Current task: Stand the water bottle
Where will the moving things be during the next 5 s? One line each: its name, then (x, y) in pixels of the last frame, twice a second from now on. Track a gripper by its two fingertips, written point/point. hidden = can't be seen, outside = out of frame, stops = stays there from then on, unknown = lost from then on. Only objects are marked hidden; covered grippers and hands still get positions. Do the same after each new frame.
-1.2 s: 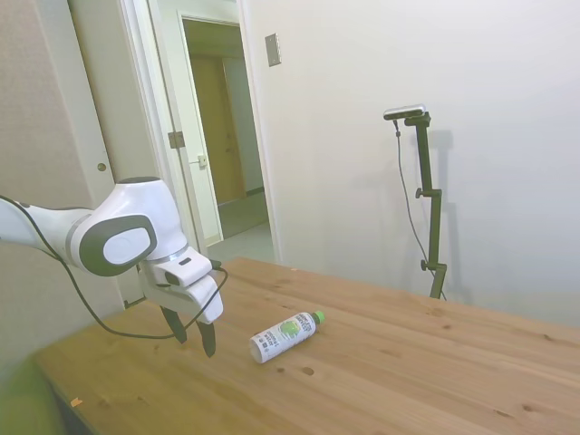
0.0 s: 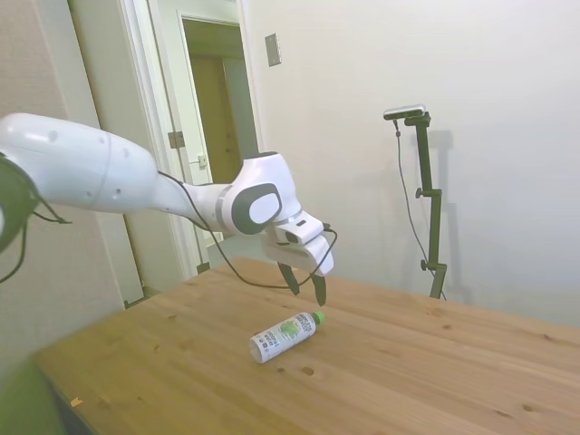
white bottle with green cap: (285, 336) (285, 336) (285, 336) (285, 336) (284, 337) (280, 331) (276, 310) (282, 291) (314, 284) (346, 278) (355, 278)
robot gripper: (296, 295)/(322, 305) (306, 309)/(330, 320) (307, 316)/(329, 328) (306, 318)/(325, 331) (309, 322)/(321, 332) (308, 317)/(315, 324) (303, 290)/(309, 296) (306, 264)/(312, 269) (334, 253)/(340, 259) (361, 243)/(366, 250) (368, 241)/(372, 249)

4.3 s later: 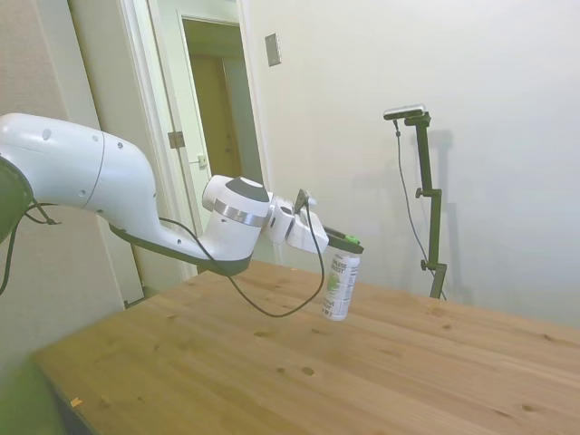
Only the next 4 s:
white bottle with green cap: (342, 278) (351, 278) (361, 277) (370, 278) (373, 283) (373, 287) stops
robot gripper: (358, 244)/(363, 251) (365, 242)/(370, 250) (372, 240)/(376, 248) (379, 241)/(383, 248) (382, 246)/(386, 254) (382, 249)/(386, 258) (368, 247)/(374, 257) (352, 244)/(359, 256) (339, 242)/(347, 256)

